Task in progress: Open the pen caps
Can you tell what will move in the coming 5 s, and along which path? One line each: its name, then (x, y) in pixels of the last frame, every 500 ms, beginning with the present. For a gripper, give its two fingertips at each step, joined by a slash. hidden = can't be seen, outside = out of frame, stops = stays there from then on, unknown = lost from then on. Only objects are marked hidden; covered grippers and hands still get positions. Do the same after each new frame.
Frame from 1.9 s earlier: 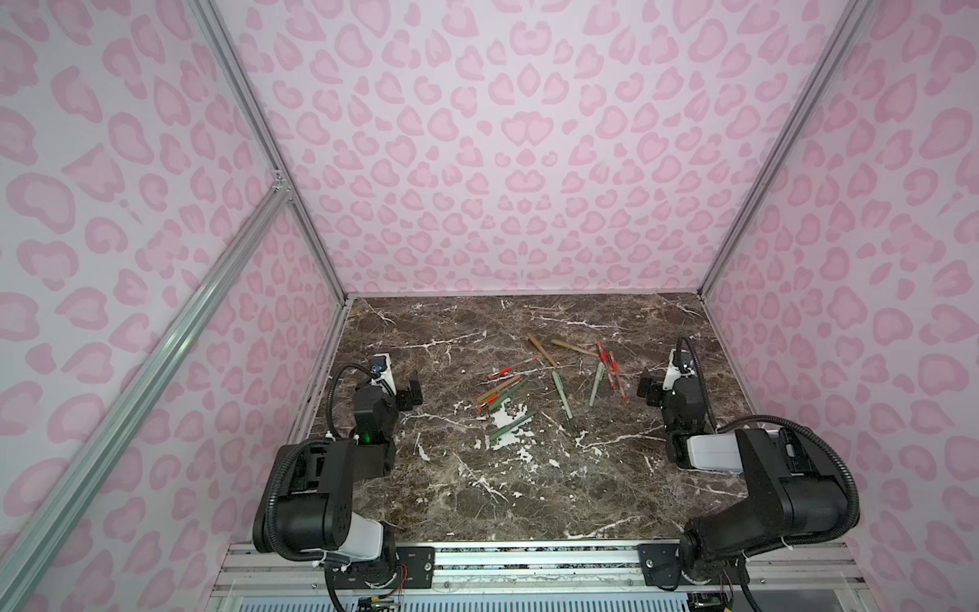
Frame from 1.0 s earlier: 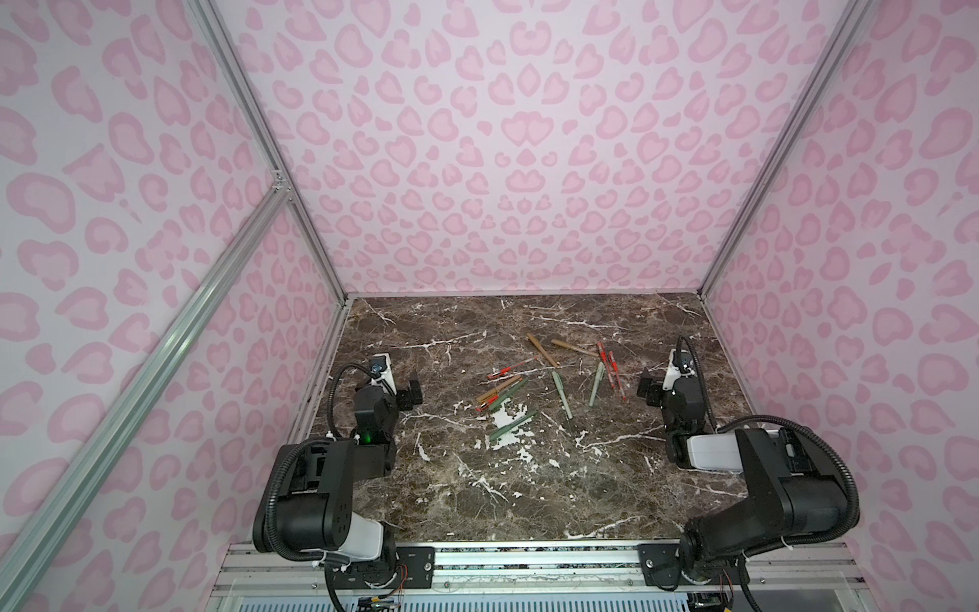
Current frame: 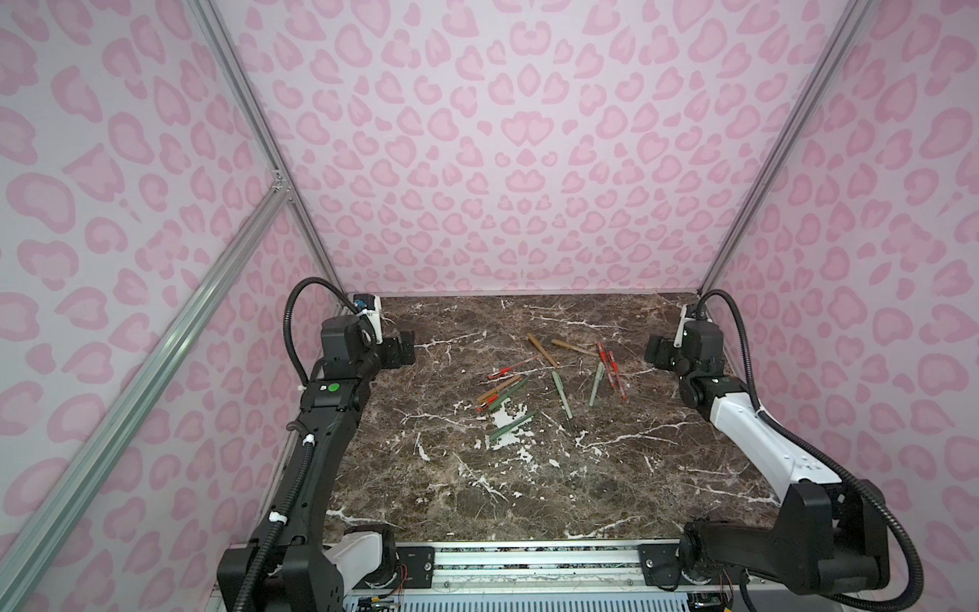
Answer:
red pen: (616, 375) (616, 375) (616, 375) (615, 374) (604, 369) (523, 366) (480, 380) (462, 389) (460, 392) (475, 397) (511, 402)
translucent red pen cap: (609, 356) (609, 356) (609, 356) (607, 356) (598, 350) (516, 346) (469, 360) (450, 368) (447, 369) (447, 369) hidden
robot's left gripper: (373, 334)/(413, 332) (388, 362)/(425, 363) (388, 360)/(426, 361) (389, 359)/(426, 360) (415, 359)/(445, 362) (444, 362)/(463, 366) (455, 358)/(466, 359) (457, 356)/(459, 356) (456, 358)/(458, 358) (448, 358)/(450, 358) (429, 344)/(431, 343)
robot's right gripper: (652, 339)/(690, 346) (624, 369)/(641, 370) (618, 375)/(629, 375) (621, 382)/(623, 382) (613, 377)/(615, 377) (525, 379)/(527, 378) (470, 395)/(472, 394) (463, 398)/(465, 397) (457, 394)/(458, 393) (473, 419)/(475, 417) (506, 414)/(508, 413)

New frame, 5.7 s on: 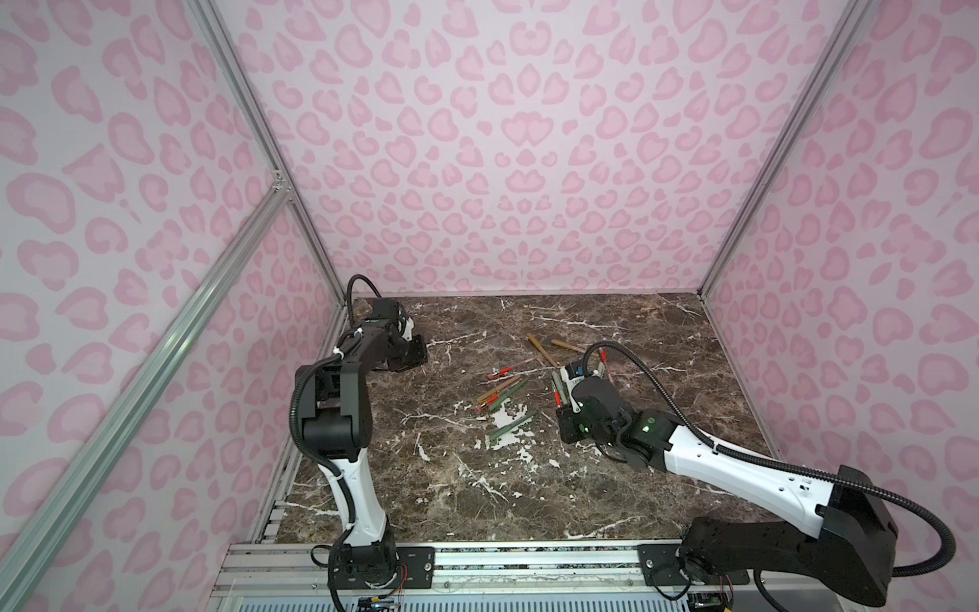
red pen: (560, 409) (576, 411) (589, 398) (617, 369) (636, 352) stops
robot's left gripper: (423, 360)/(425, 359) (420, 366)/(424, 364) (416, 366)/(427, 363) (408, 358)/(438, 356) (396, 371)/(433, 372) (394, 364)/(431, 366) stops
robot's right gripper: (558, 412)/(561, 411) (575, 414)/(577, 414) (580, 410)/(583, 410) (616, 369)/(619, 369) (647, 353)/(649, 353) (636, 349)/(638, 349) (632, 352)/(639, 352) (631, 349)/(641, 350) (612, 367)/(620, 366) (607, 373)/(614, 372) (611, 373)/(613, 373)

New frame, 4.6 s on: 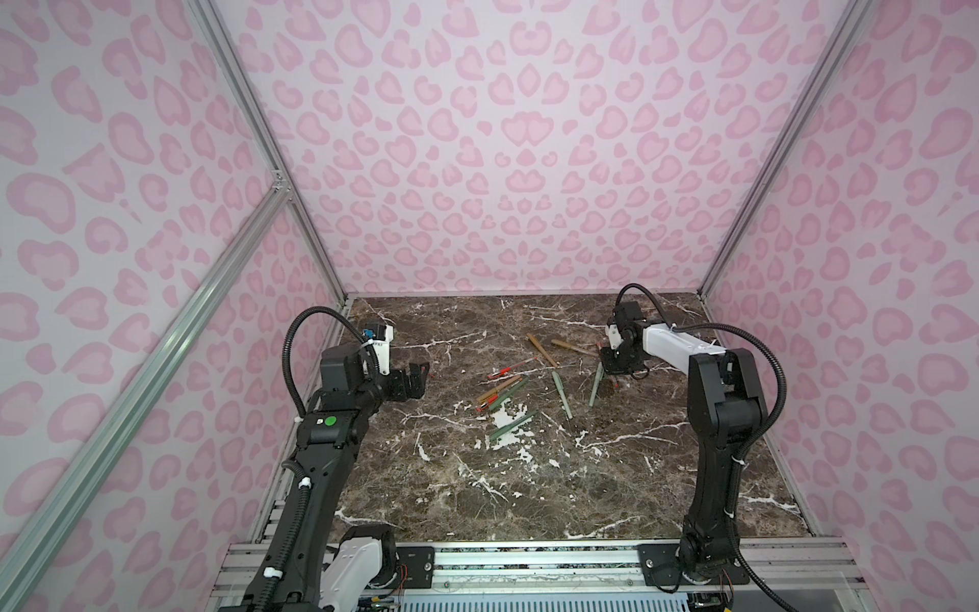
red pen: (607, 369) (609, 367) (561, 373) (483, 379) (460, 388) (457, 388) (456, 390) (482, 402) (523, 404) (563, 398) (587, 389)
translucent red pen cap: (600, 350) (601, 350) (554, 354) (473, 359) (449, 366) (447, 365) (443, 364) (432, 358) (423, 358) (421, 372) (422, 379)
robot's left gripper: (390, 362)/(428, 364) (397, 362)/(433, 364) (421, 362)/(450, 364) (442, 357)/(462, 355) (458, 354)/(458, 354) (455, 355)/(456, 355) (451, 359)/(453, 358) (436, 340)/(438, 339) (417, 357)/(419, 356) (419, 370)/(421, 369) (416, 377)/(422, 375)
robot's right gripper: (608, 372)/(613, 372) (614, 375)/(615, 375) (560, 383)/(561, 383) (481, 389)/(482, 388) (462, 398)/(464, 397) (455, 393)/(460, 390) (454, 398)/(456, 397) (479, 430)/(481, 429) (526, 405)/(527, 404) (561, 404)/(563, 403) (585, 395)/(587, 395)

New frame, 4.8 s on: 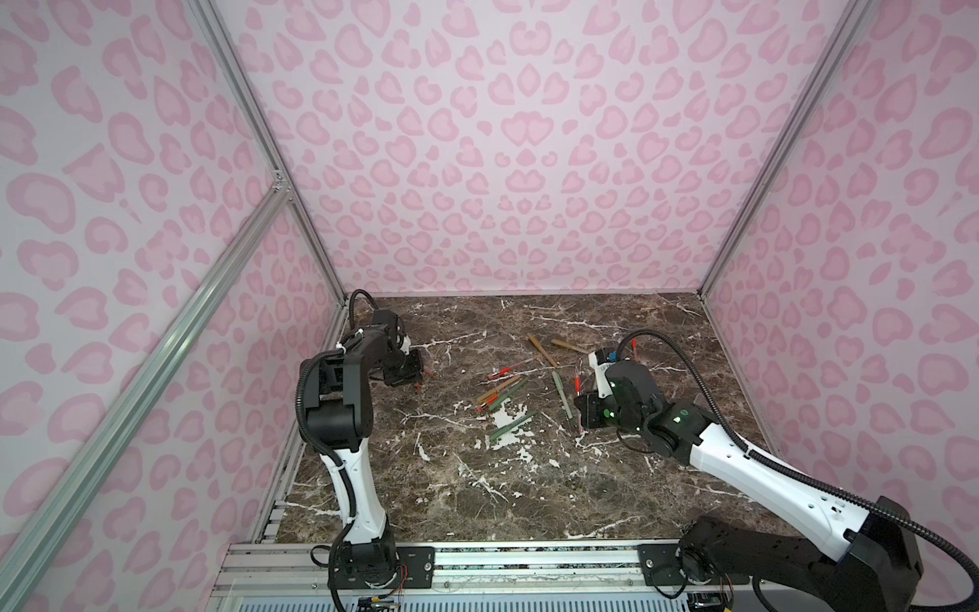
red pen: (580, 395) (604, 381) (636, 366) (654, 348) (652, 340) (648, 346) stops
robot's left gripper: (418, 378)/(420, 377) (413, 377)/(421, 373) (399, 366)/(420, 358) (389, 371)/(424, 365) (387, 366)/(423, 363) (382, 366)/(418, 362) stops
robot's right gripper: (577, 400)/(579, 400) (601, 392)/(602, 392) (638, 369)/(640, 369) (655, 350)/(657, 351) (654, 343)/(656, 343) (644, 352)/(646, 352) (642, 352)/(649, 353) (616, 335)/(631, 336) (536, 352)/(549, 342) (507, 363)/(517, 351) (508, 368)/(516, 358)

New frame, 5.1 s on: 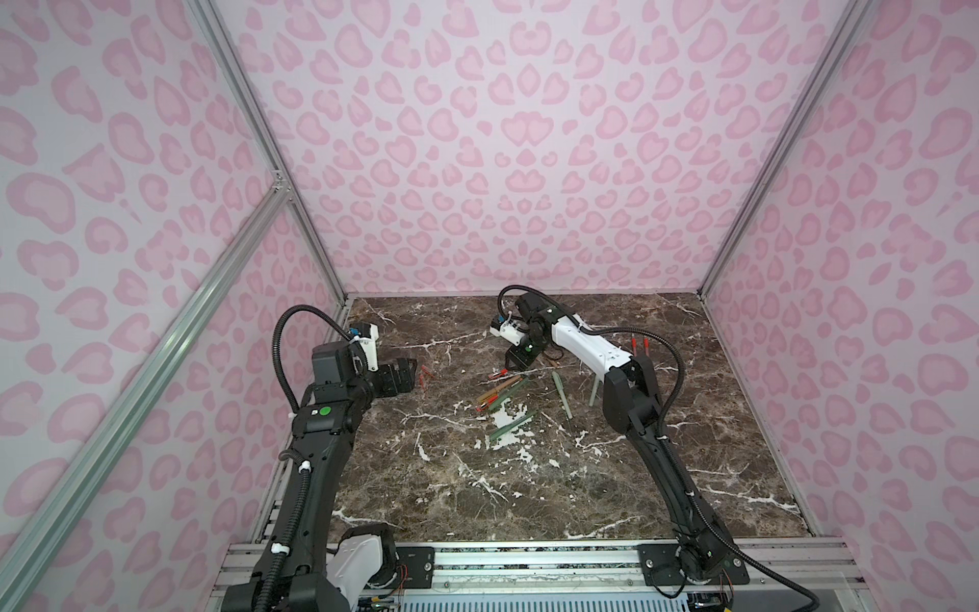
red pen: (491, 376) (499, 376) (507, 371) (514, 364) (520, 356) (500, 364) (465, 381) (453, 389) (452, 390) (473, 393) (523, 393)
translucent red pen cap: (508, 369) (510, 372) (509, 367) (505, 360) (505, 347) (486, 349) (452, 362) (439, 367) (436, 367) (434, 367) hidden
robot's left gripper: (378, 365)/(414, 361) (377, 365)/(414, 360) (377, 365)/(414, 360) (377, 364)/(414, 360) (386, 363)/(421, 360) (414, 361)/(438, 359) (439, 359)/(454, 357) (448, 356)/(449, 356) (447, 357)/(448, 357) (439, 352)/(440, 352) (418, 345)/(420, 344)
robot's right gripper: (508, 369)/(516, 359) (516, 371)/(524, 360) (526, 373)/(534, 363) (524, 368)/(526, 365) (523, 355)/(524, 354) (506, 371)/(508, 371) (461, 387)/(463, 386) (452, 393)/(454, 392) (447, 397)/(449, 396) (468, 423)/(470, 422) (502, 409)/(504, 408)

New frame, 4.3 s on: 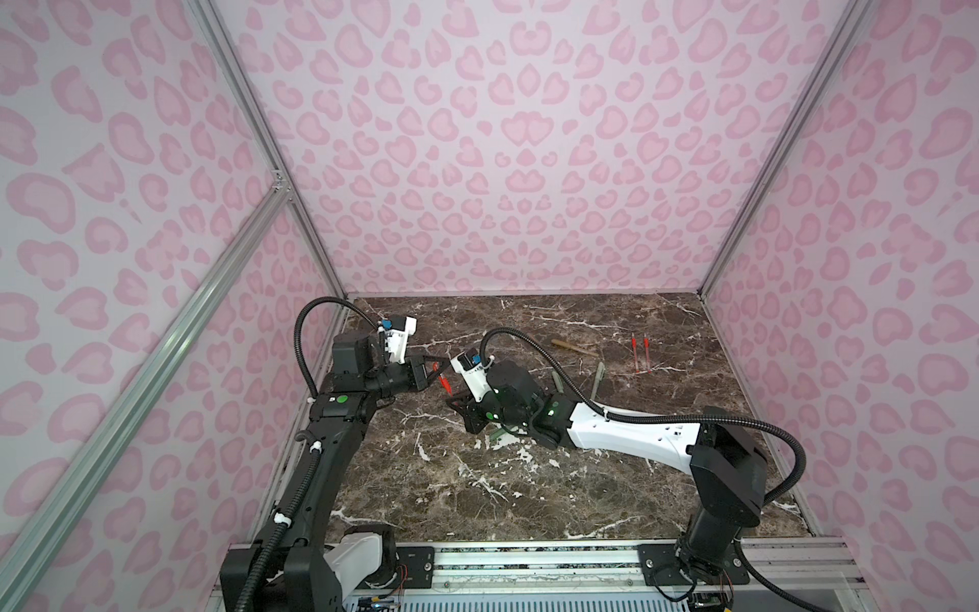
red pen: (453, 393) (503, 393) (553, 393) (603, 394) (622, 399) (635, 394) (655, 359) (664, 339) (663, 341) (655, 349) (655, 350)
translucent red pen cap: (434, 367) hidden hidden hidden (408, 386) (408, 386) (408, 386) hidden hidden hidden hidden
robot's left gripper: (446, 360)/(448, 360) (429, 344)/(430, 344) (407, 363)/(409, 363) (405, 374)/(407, 374) (407, 381)/(412, 380) (404, 373)/(414, 370) (398, 368)/(424, 363) (396, 372)/(431, 372) (392, 369)/(427, 369) stops
robot's right gripper: (450, 401)/(451, 400) (485, 423)/(487, 422) (540, 399)/(542, 398) (597, 398)/(599, 398) (617, 407)/(620, 407) (627, 402)/(629, 402) (652, 365)/(655, 366) (663, 339)/(666, 339) (666, 343)/(668, 343) (655, 349)/(657, 349) (652, 349)/(660, 350)

